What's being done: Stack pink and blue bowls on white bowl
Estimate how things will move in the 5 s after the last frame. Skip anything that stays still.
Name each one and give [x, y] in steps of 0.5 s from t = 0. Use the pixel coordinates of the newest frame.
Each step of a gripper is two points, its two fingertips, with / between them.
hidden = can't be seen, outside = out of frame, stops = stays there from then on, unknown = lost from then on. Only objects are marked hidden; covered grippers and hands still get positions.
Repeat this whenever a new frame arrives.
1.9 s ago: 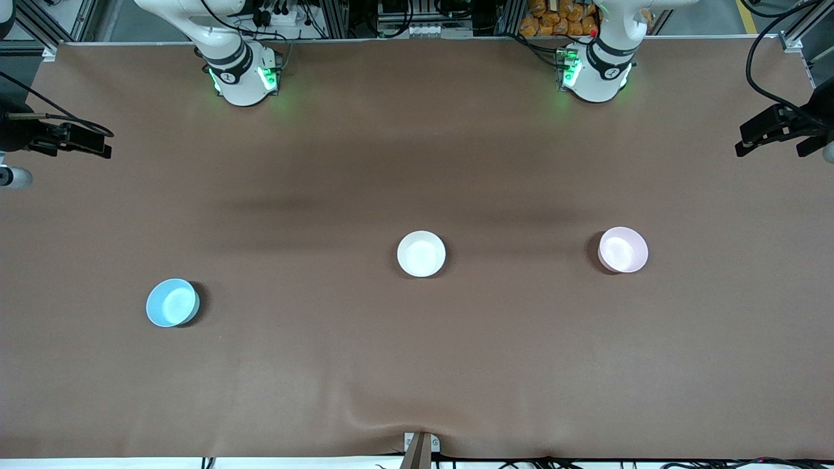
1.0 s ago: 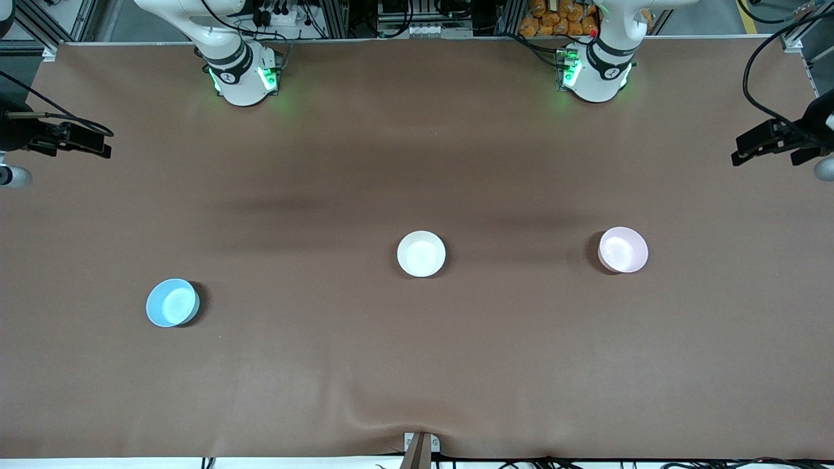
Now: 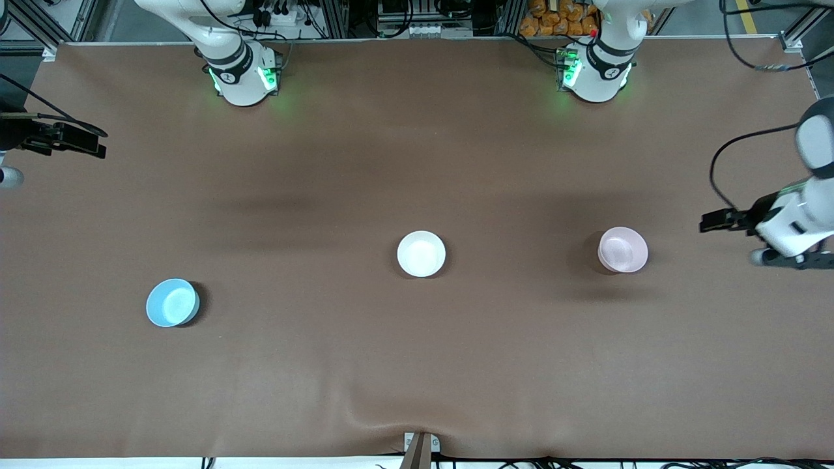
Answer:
pink bowl: [623, 250] [623, 250] [623, 250] [620, 252] [617, 255] [575, 254] [518, 251] [462, 249] [443, 250] [429, 252] [420, 253]
blue bowl: [172, 302] [172, 302] [172, 302] [172, 302] [172, 302] [172, 302] [172, 302] [172, 302] [173, 299] [175, 295] [192, 290]
robot's left gripper: [704, 229]/[747, 231] [662, 245]/[696, 247] [637, 250]/[662, 252] [640, 252]/[651, 253] [643, 255]/[644, 255] [627, 269]/[628, 269] [561, 261]/[562, 261] [483, 246]/[484, 246] [448, 249]/[449, 249] [442, 251]/[442, 251] [441, 249]/[442, 249]
robot's right gripper: [54, 151]/[103, 153] [53, 153]/[102, 155] [57, 155]/[106, 158] [78, 168]/[124, 170] [121, 218]/[161, 218] [131, 252]/[168, 247] [128, 291]/[162, 278] [128, 310]/[163, 294] [124, 313]/[158, 300] [144, 304]/[152, 301] [154, 291]/[155, 291]

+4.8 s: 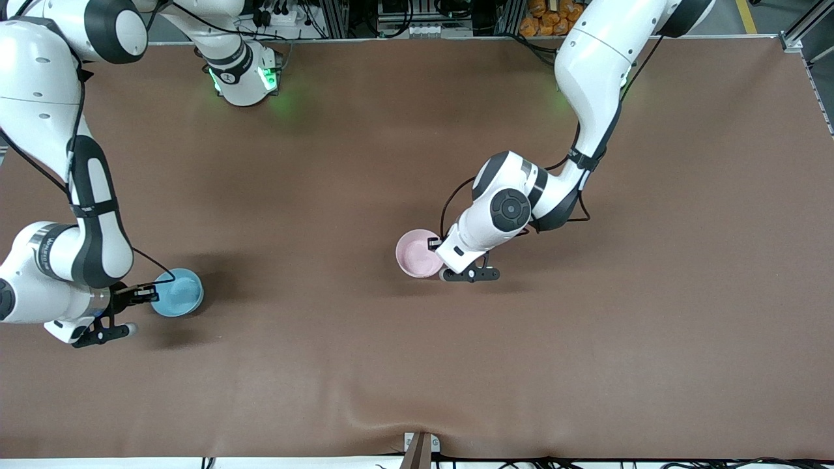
blue bowl: [176, 293] [222, 283] [269, 272] [315, 262] [350, 256] [386, 251] [407, 248] [412, 249] [417, 249] stops
robot's left gripper: [442, 251]/[443, 251] [434, 247]/[446, 247] [459, 274]/[494, 272] [527, 287]/[566, 284] [606, 280]/[649, 280] [652, 225]/[701, 225] [683, 146]/[738, 146] [730, 158]/[786, 161] stops
robot's right gripper: [153, 298]/[154, 297] [153, 273]/[154, 273] [209, 261]/[211, 261] [294, 261]/[295, 261] [350, 249]/[351, 249] [378, 243]/[379, 243] [388, 245]/[389, 245] [391, 244]/[392, 245] [394, 242]/[397, 243] [375, 248]/[402, 253] [278, 245]/[315, 252]

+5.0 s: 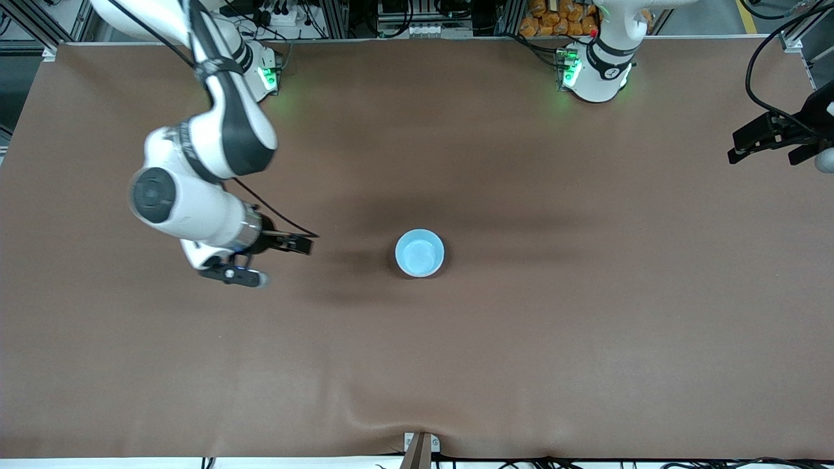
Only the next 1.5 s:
robot's right gripper: [271, 244]/[308, 250] [153, 223]/[194, 227] [72, 177]/[120, 181] [50, 175]/[100, 176]

